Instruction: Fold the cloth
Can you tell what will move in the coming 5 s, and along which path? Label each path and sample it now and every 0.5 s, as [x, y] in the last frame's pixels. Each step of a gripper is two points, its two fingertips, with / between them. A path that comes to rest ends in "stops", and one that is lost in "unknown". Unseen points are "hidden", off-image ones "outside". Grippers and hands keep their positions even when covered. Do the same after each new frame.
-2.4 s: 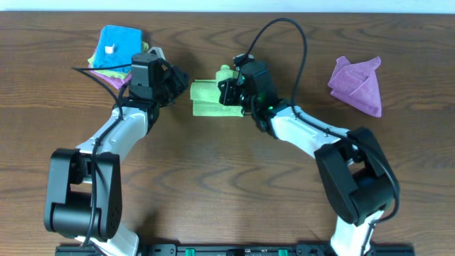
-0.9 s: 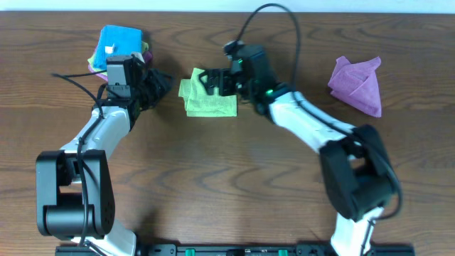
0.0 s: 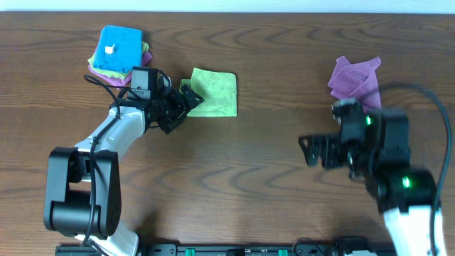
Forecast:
green cloth: [210, 93] [210, 93] [213, 91] [213, 86] [170, 48] [129, 14] [127, 32] [124, 39] [121, 41] stops
robot's left gripper: [184, 118]/[203, 100] [183, 118]/[202, 99] [187, 118]/[206, 98] [207, 94]/[207, 93] [146, 8]/[147, 7] [118, 7]/[119, 6] [118, 33]/[119, 32] [106, 62]/[117, 54] [79, 63]/[103, 43] [78, 50]/[100, 35] [107, 36]/[107, 36]
robot's right gripper: [300, 138]/[334, 134] [307, 169]/[343, 166] stops

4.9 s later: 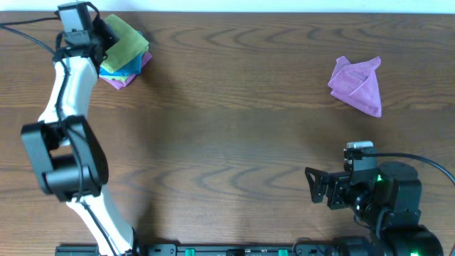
green cloth: [119, 43] [121, 47] [121, 50] [114, 50] stops
robot's left gripper: [103, 32]/[103, 32] [107, 45]/[108, 45] [92, 54]/[116, 38] [74, 50]/[105, 33] [70, 84]/[106, 65] [53, 141]/[99, 123] [98, 161]/[135, 151] [113, 177]/[148, 173] [116, 186]/[151, 185] stops

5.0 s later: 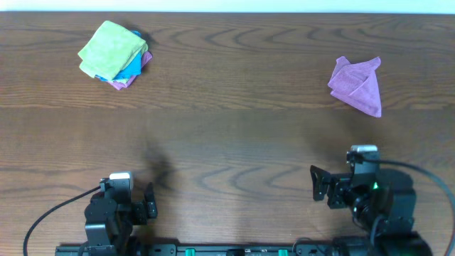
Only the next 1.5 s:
robot's right gripper: [312, 168]/[349, 166] [309, 180]/[345, 174] stops

